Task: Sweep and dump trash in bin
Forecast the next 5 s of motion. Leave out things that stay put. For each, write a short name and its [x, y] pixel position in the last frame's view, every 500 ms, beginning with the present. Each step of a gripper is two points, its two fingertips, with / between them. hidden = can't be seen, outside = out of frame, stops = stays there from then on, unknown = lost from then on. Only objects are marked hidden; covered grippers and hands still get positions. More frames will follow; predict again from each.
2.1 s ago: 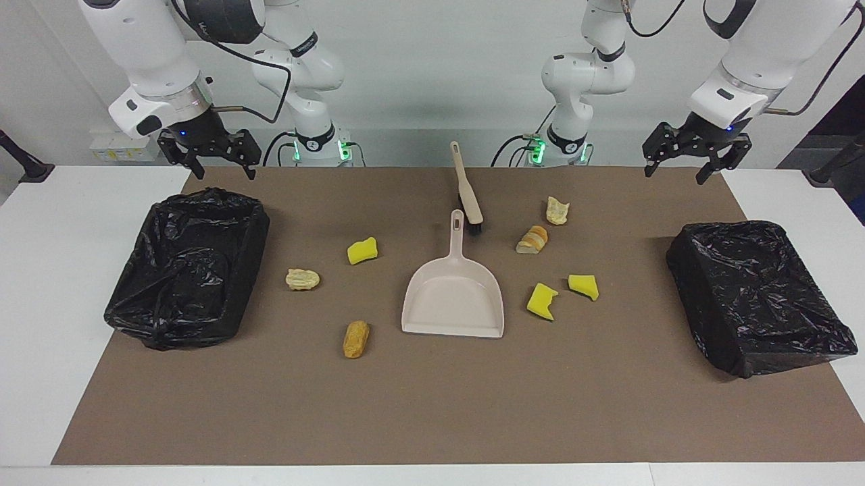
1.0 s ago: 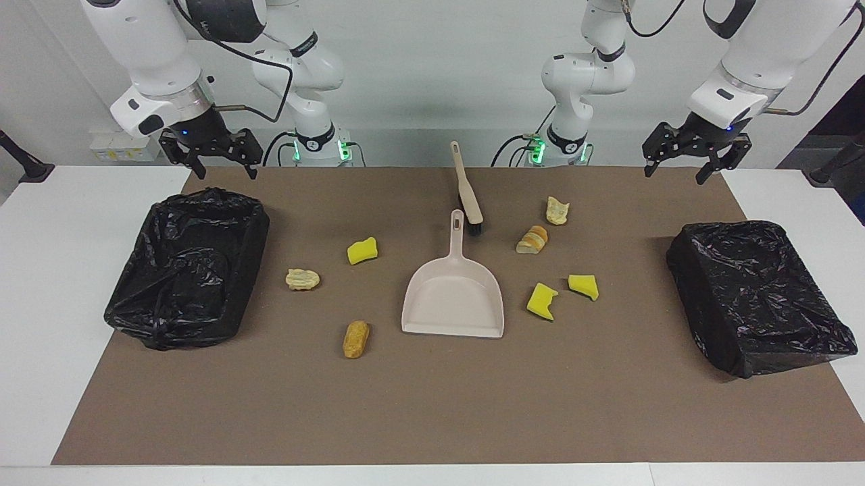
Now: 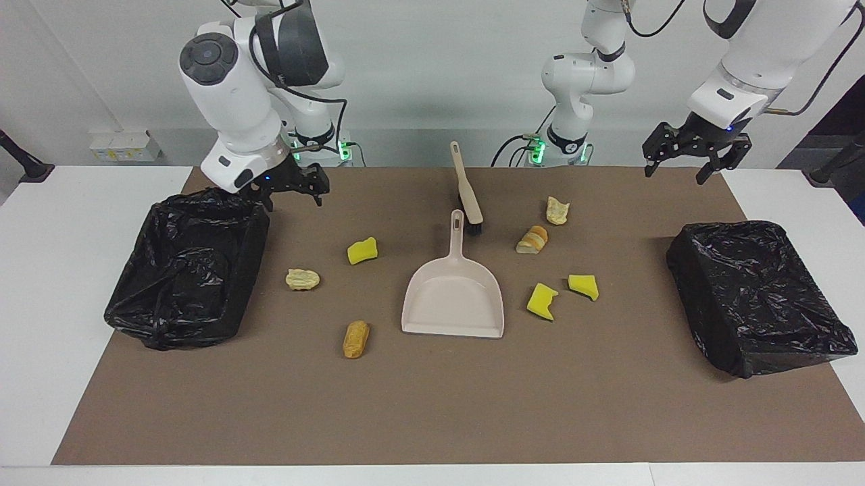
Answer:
beige dustpan: [453, 290] [453, 290] [453, 290] [453, 290] [453, 294] [454, 301] [426, 294] [404, 278] [406, 264] [415, 262] [426, 263]
beige hand brush: [466, 192] [466, 192] [466, 192] hidden hidden [466, 192] [466, 192] [466, 192] [466, 193] [473, 200] [526, 224]
robot's left gripper: [650, 174]/[698, 180] [650, 174]/[698, 180] [650, 174]/[698, 180] [641, 173]/[689, 180] [598, 156]/[642, 165] [506, 145]/[544, 152] [464, 150]/[497, 154] [449, 159]/[479, 162] [450, 164]/[470, 166] [460, 170]/[468, 170] [514, 191]/[523, 192]
robot's right gripper: [273, 208]/[318, 203] [361, 229]/[404, 230] [425, 237]/[464, 241] [439, 238]/[475, 240] [443, 236]/[460, 237] [434, 243]/[446, 241] [381, 241]/[392, 235] [343, 249]/[350, 239] [345, 246]/[349, 236] [356, 247]/[359, 237] [370, 252]/[372, 241]

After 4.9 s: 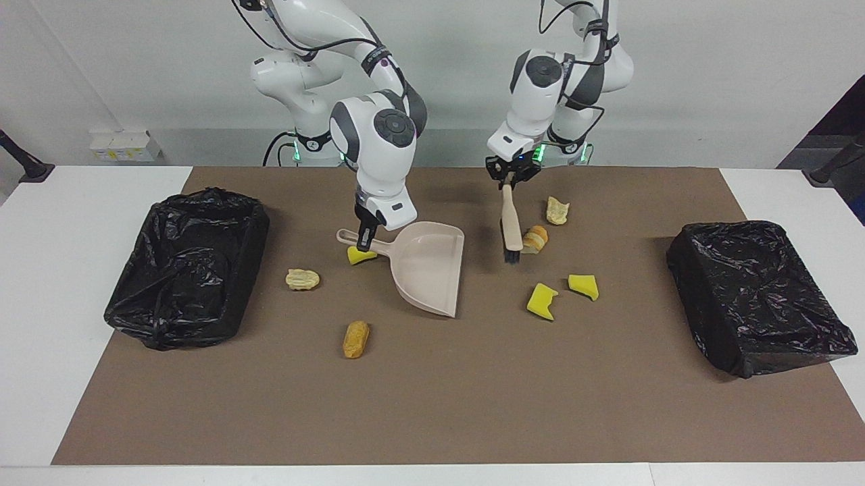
beige dustpan: [422, 265] [446, 258] [445, 259] [445, 259] [446, 260] [450, 257] [455, 246] stops
beige hand brush: [510, 217] [602, 255] [609, 284] [550, 286] [498, 250] [523, 226] [583, 202] [592, 194] [589, 201] [583, 204] [558, 215]
yellow sponge piece: [542, 301] [542, 301] [541, 301] [526, 298] [466, 260] [456, 253] [460, 244] stops
yellow sponge piece: [582, 286] [582, 286] [579, 286] [534, 278] [487, 247] [488, 240] [494, 231] stops
pale bread chunk: [557, 211] [557, 211] [557, 211] [557, 211] [557, 211] [557, 211] [557, 211] [557, 211] [557, 211] [554, 211] [537, 215]
robot's left gripper: [502, 189]/[511, 189] [591, 218]/[601, 218] [595, 248]/[605, 248] [546, 246]/[555, 248] [486, 211]/[495, 214] [514, 183]/[524, 184] [563, 160]/[572, 157] [560, 167]/[568, 163] [556, 174]/[563, 170] [556, 175]/[563, 171] [530, 187]/[537, 184]
robot's right gripper: [364, 251]/[366, 241] [391, 251]/[392, 241] [390, 252]/[391, 242] [390, 253]/[391, 243] [390, 253]/[391, 243] [395, 256]/[396, 245] [403, 252]/[401, 242] stops

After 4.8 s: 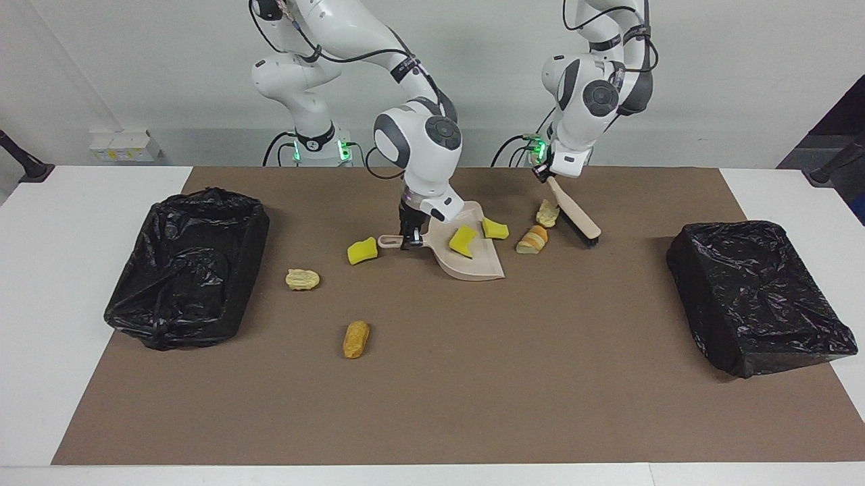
beige hand brush: [570, 209] [531, 229] [497, 228] [493, 216] [532, 209] [554, 216] [532, 228] [490, 229] [489, 227] [520, 206] [535, 204]
yellow sponge piece: [461, 240] [462, 240] [461, 240] [459, 240] [455, 240] [454, 239] [454, 239] [448, 243] stops
yellow sponge piece: [495, 229] [492, 228] [484, 223] [485, 221] [484, 221] [483, 220] [485, 221] [481, 218] [475, 217] [468, 216] [468, 216]
orange striped bread piece: [532, 240] [515, 248] hidden [481, 247] [481, 245] [478, 243] [478, 244] [468, 250] stops
pale bread chunk: [547, 213] [513, 219] [517, 221] [518, 221] [518, 221] [518, 221] [510, 223] stops
robot's left gripper: [541, 182]/[548, 178] [508, 197]/[517, 195] [482, 196]/[491, 195] [475, 179]/[484, 179] [518, 169]/[527, 167] [527, 185]/[535, 182] [503, 201]/[510, 198] [465, 200]/[473, 198] [466, 192]/[475, 191] [503, 166]/[511, 164] [514, 171]/[522, 169]

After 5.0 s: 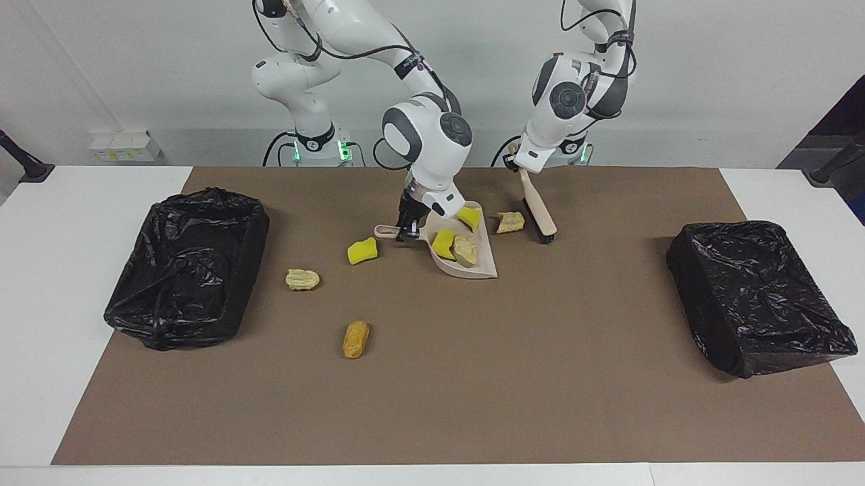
beige dustpan: [453, 240] [453, 240] [453, 240] [452, 240] [448, 243] [425, 238] [374, 236] [279, 238] [189, 231] [154, 234] [124, 215]
beige hand brush: [535, 204] [509, 218] [476, 226] [481, 215] [501, 205] [500, 198] [467, 187] [459, 184] stops
yellow sponge piece: [443, 243] [443, 243] [439, 242] [439, 242] [436, 243] [410, 236] [357, 234] [258, 235] [164, 226] [151, 240] [177, 260]
yellow sponge piece: [468, 216] [466, 216] [451, 220] [450, 220] [448, 220] [431, 213] [383, 209] [292, 208] [205, 204] [188, 217] [205, 227]
orange striped bread piece: [464, 250] [464, 250] [456, 254] [457, 253] [452, 255] [425, 250] [373, 248] [272, 252] [175, 249] [165, 259] [202, 259]
pale bread chunk: [510, 221] [487, 231] [460, 237] [462, 235] [460, 237] [440, 234] [392, 231] [298, 232] [207, 228] [193, 242] [201, 277]
robot's left gripper: [514, 171]/[522, 168] [488, 188]/[495, 186] [451, 190]/[459, 189] [461, 180]/[470, 178] [480, 169]/[489, 168] [482, 162]/[491, 161] [456, 156]/[464, 156] [446, 154]/[455, 154] [447, 155]/[455, 154] [441, 160]/[467, 160] [504, 164]/[541, 171]
robot's right gripper: [400, 241]/[399, 231] [400, 241]/[399, 231] [400, 241]/[399, 231] [400, 241]/[399, 231] [396, 242]/[395, 232] [366, 232]/[367, 222] [306, 229]/[309, 218] [202, 230]/[207, 218] [99, 210]/[108, 198] [74, 211]/[82, 199] [27, 183]/[35, 170]

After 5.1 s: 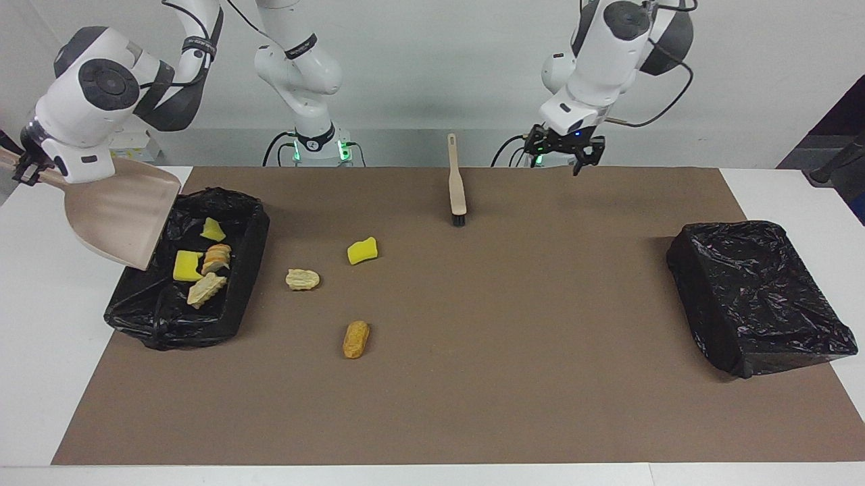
beige dustpan: [116, 208] [185, 232] [287, 272] [373, 294] [443, 317] [462, 323] stops
robot's left gripper: [537, 165]/[576, 172] [628, 142]/[675, 151] [648, 153]/[697, 162] [654, 152]/[703, 161] [653, 153]/[702, 162] [651, 154]/[701, 162] [651, 154]/[701, 162] [653, 154]/[702, 162] [657, 164]/[709, 171] [572, 221]/[620, 230] [479, 253]/[519, 262]
robot's right gripper: [19, 175]/[28, 162] [99, 201]/[109, 190] [234, 224]/[246, 216] [346, 235]/[359, 231] [426, 260]/[438, 259] [456, 266]/[468, 266] [446, 263]/[479, 264] [434, 225]/[472, 226] [440, 173]/[474, 174] [438, 162]/[465, 163] [448, 162]/[456, 163]

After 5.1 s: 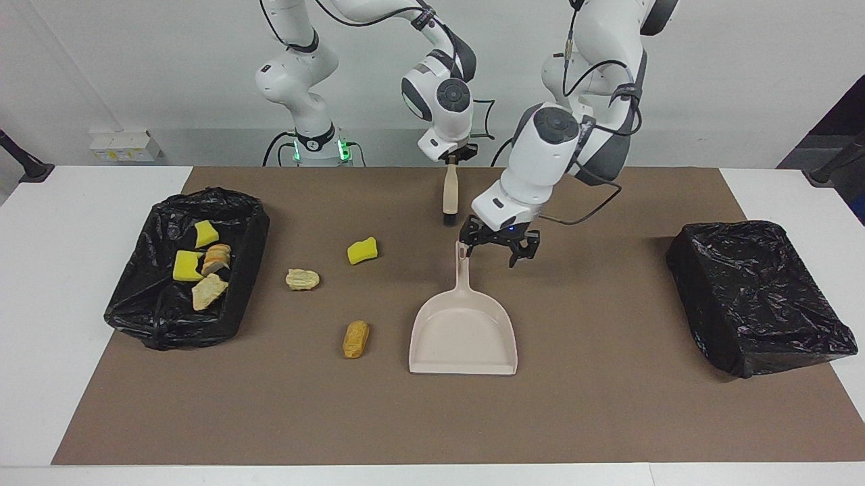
beige dustpan: [462, 327] [462, 327] [463, 325] [466, 311] [464, 284] [459, 257] [460, 241] [461, 238] [462, 234] [464, 228] [463, 225]
beige hand brush: [450, 185] [422, 185] [347, 211] [285, 250] [294, 268] [328, 264] [374, 251] [418, 240] [408, 229] [374, 217] [394, 212]
yellow sponge piece: [362, 250] [362, 250] [362, 250] [362, 250] [362, 250] [370, 246] [392, 236] [408, 224] [411, 225] [412, 233] [424, 229]
pale ridged oval pastry: [303, 279] [303, 279] [303, 279] [303, 279] [317, 276] [350, 269] [395, 263] [439, 260] [451, 255] [449, 247] [446, 242]
robot's left gripper: [469, 255]/[509, 264] [448, 267]/[481, 274] [462, 273]/[474, 276] [488, 258]/[499, 263] [505, 245]/[513, 254] [500, 224]/[506, 234] [502, 214]/[507, 224] [504, 213]/[508, 223] [505, 214]/[509, 223] [509, 209]/[511, 219] [506, 204]/[508, 214]
robot's right gripper: [448, 162]/[456, 163] [424, 157]/[433, 158] [353, 177]/[363, 178] [276, 219]/[287, 220] [281, 242]/[291, 242] [331, 231]/[340, 231] [370, 223]/[379, 223] [421, 207]/[430, 206] [427, 194]/[435, 193] [366, 188]/[374, 188] [386, 182]/[395, 181]

